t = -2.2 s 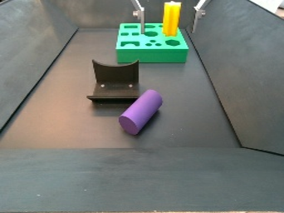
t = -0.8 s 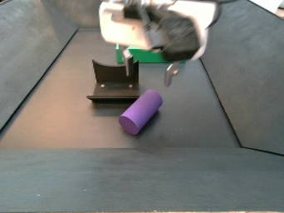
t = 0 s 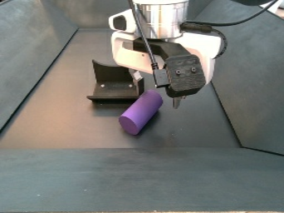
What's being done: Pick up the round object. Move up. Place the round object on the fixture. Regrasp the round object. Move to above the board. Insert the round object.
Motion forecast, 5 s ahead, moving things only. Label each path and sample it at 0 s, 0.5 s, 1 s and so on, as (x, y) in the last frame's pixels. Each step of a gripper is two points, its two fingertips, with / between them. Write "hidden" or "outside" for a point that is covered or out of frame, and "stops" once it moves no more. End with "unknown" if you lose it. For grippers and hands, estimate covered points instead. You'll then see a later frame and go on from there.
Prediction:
purple cylinder: (141, 112) (146, 115) (150, 117) (149, 117) (151, 116) (154, 110) (155, 99) (157, 77) (158, 55) (155, 37) (135, 38)
gripper: (142, 94)/(173, 105) (146, 100)/(178, 111) (148, 112)/(180, 125) (143, 118)/(160, 129) (146, 116)/(158, 123) (150, 112)/(162, 119) (150, 101)/(163, 109) (149, 87)/(164, 94) (151, 64)/(167, 71) (150, 44)/(168, 50) (129, 45)/(146, 48)

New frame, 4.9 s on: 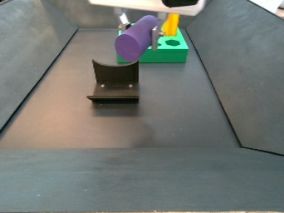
purple cylinder: (137, 38) (125, 39) (114, 35) (109, 20) (113, 21) (115, 33) (115, 57) (115, 72) stops
gripper: (132, 45)/(149, 48) (119, 46)/(135, 47) (107, 45)/(124, 45) (102, 24)/(119, 25) (106, 19)/(123, 20) (107, 29)/(124, 29) (108, 57)/(122, 57) (107, 73)/(121, 73) (96, 66)/(128, 66) (92, 44)/(127, 44) (91, 13)/(128, 12)

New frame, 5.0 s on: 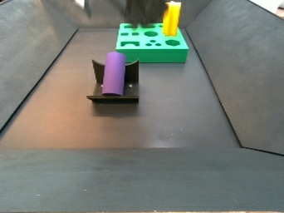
purple cylinder: (114, 74) (114, 74) (114, 74) (114, 74) (114, 74) (114, 74) (114, 74) (114, 74) (114, 74) (114, 70) (113, 61)
gripper: (91, 13)/(128, 12) (93, 7)/(129, 4) (93, 9)/(130, 5) (93, 9)/(131, 6) (93, 8)/(132, 5) (92, 6)/(132, 4) (95, 18)/(134, 14) (99, 46)/(134, 43) (101, 66)/(134, 64) (101, 72)/(132, 70) (109, 69)/(123, 68)

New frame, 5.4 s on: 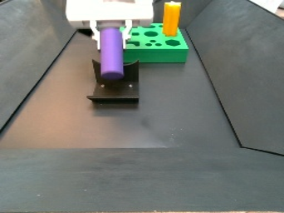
purple cylinder: (112, 53) (107, 23) (106, 4) hidden hidden hidden hidden hidden hidden hidden hidden
gripper: (105, 50)/(121, 50) (101, 21)/(118, 21) outside outside outside outside outside outside outside outside outside

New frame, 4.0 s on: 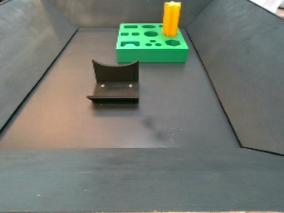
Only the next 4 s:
purple cylinder: hidden hidden hidden (152, 4) (150, 13) (149, 19) (151, 22) stops
gripper: outside outside outside outside (142, 9)/(152, 9) (144, 12)/(154, 12) (147, 20)/(156, 19) stops

